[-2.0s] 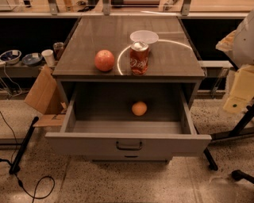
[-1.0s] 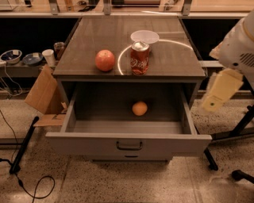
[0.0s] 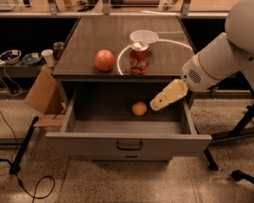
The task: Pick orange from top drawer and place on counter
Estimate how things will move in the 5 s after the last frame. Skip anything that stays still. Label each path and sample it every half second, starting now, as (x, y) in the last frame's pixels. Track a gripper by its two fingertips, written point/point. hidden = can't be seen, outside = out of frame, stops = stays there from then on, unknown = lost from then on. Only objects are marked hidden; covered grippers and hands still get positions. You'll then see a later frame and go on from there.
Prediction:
robot gripper: (153, 106)/(155, 98) (142, 104)/(144, 97) (138, 109)/(140, 101) (136, 112)/(137, 103) (134, 115)/(134, 106) (132, 116)/(132, 107) (130, 115)/(131, 105) (126, 112)/(128, 103) (124, 111)/(126, 102) (123, 113)/(124, 104) (122, 115)/(124, 105)

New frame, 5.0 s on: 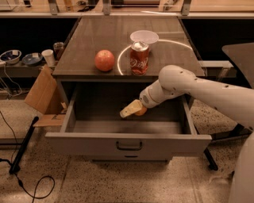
orange: (139, 109) (139, 109) (139, 109) (135, 111) (131, 113) (130, 114) (135, 113) (148, 109) (159, 104) (170, 97) (176, 88)
robot gripper: (122, 115)/(124, 105) (122, 116)/(124, 107) (121, 117)/(123, 108) (122, 118)/(124, 109) (124, 118)/(125, 109) (126, 117)/(128, 110) (132, 117)/(133, 109) (145, 113)/(145, 105) (156, 108)/(156, 100) (167, 102)/(166, 93) (173, 93)/(172, 85)

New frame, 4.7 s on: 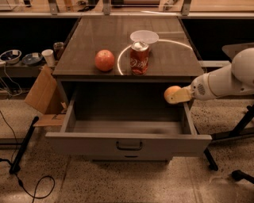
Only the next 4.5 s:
orange: (173, 95) (177, 85) (181, 75) (183, 68) (179, 64) (177, 61) (176, 60) (176, 59) (177, 58) (179, 55)
robot gripper: (170, 100)/(170, 91) (174, 90)/(173, 82) (177, 81)/(176, 72) (178, 73)/(178, 65) (174, 69)/(174, 61) (172, 65)/(172, 58) (171, 64)/(172, 56) (171, 62)/(172, 55) (169, 62)/(171, 55) (165, 62)/(169, 56)

